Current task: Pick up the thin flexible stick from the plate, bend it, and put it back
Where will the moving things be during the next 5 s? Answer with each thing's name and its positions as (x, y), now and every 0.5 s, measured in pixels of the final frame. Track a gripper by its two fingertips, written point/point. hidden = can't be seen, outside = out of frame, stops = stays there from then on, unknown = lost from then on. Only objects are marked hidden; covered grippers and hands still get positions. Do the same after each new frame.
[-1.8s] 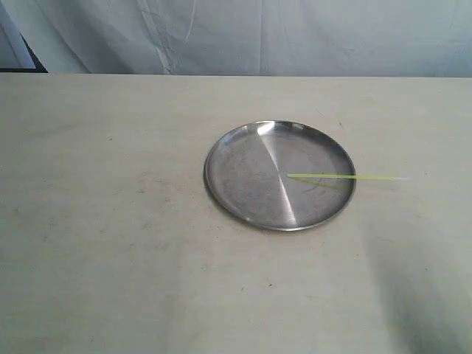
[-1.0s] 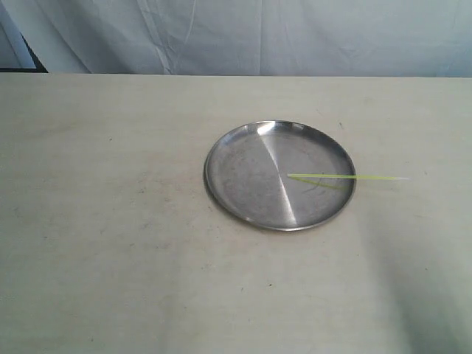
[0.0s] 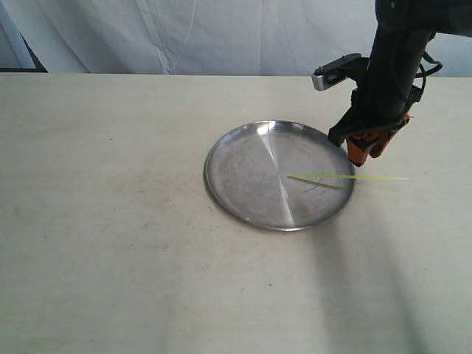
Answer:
thin yellow-green glow stick: (347, 177) (347, 177) (348, 175) (349, 166) (349, 135) (307, 103) (287, 144) (237, 211) (161, 234) (87, 237) (87, 201)
robot's left gripper: outside outside outside outside outside outside outside (92, 116)/(91, 111) (128, 133)/(118, 115) (126, 127)/(115, 105) (119, 89)/(119, 89)
robot's right gripper: (354, 164)/(372, 152) (366, 175)/(388, 159) (368, 187)/(385, 168) (375, 194)/(383, 183) (360, 165)/(361, 164) (300, 108)/(302, 108) (275, 205)/(277, 205) (231, 315)/(231, 313) (151, 284)/(154, 282) (72, 328)/(75, 326) (48, 310)/(52, 307)

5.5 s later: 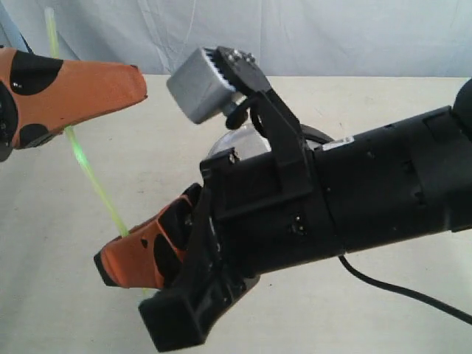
thin yellow-green glow stick: (86, 165) (96, 164) (97, 162) (122, 142) (132, 140) (141, 139) (149, 156) (165, 170) (257, 173) (271, 176) (284, 179)
round steel plate: (280, 176) (280, 176) (280, 176) (280, 176) (280, 176) (280, 176) (280, 176) (280, 176) (280, 176) (276, 172) (272, 168)
robot's left gripper: (147, 83)/(148, 82) (163, 86)/(164, 86) (154, 86)/(155, 86) (172, 42)/(172, 41) (199, 139)/(200, 139) (200, 130)/(201, 130) (204, 63)/(205, 63) (195, 53)/(213, 60) outside outside outside
robot's right gripper: (99, 258)/(102, 255) (90, 285)/(130, 249) (98, 278)/(101, 276) (158, 251)/(160, 249) (126, 204)/(129, 202) (153, 181)/(156, 180) (152, 263)/(154, 261) (189, 262)/(191, 260) (300, 226)/(301, 225) (335, 219)/(337, 218) (312, 213)/(324, 206)

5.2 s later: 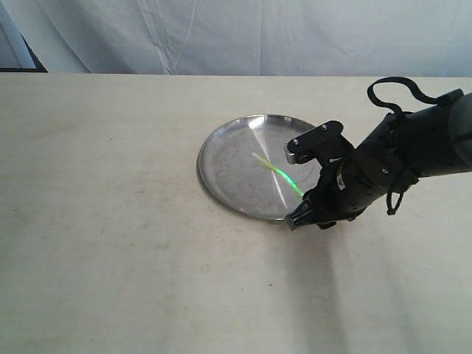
robot's right gripper: (308, 218)/(332, 205) (328, 190)/(351, 179) (414, 133)/(419, 132) (467, 91)/(468, 91) outside outside stops

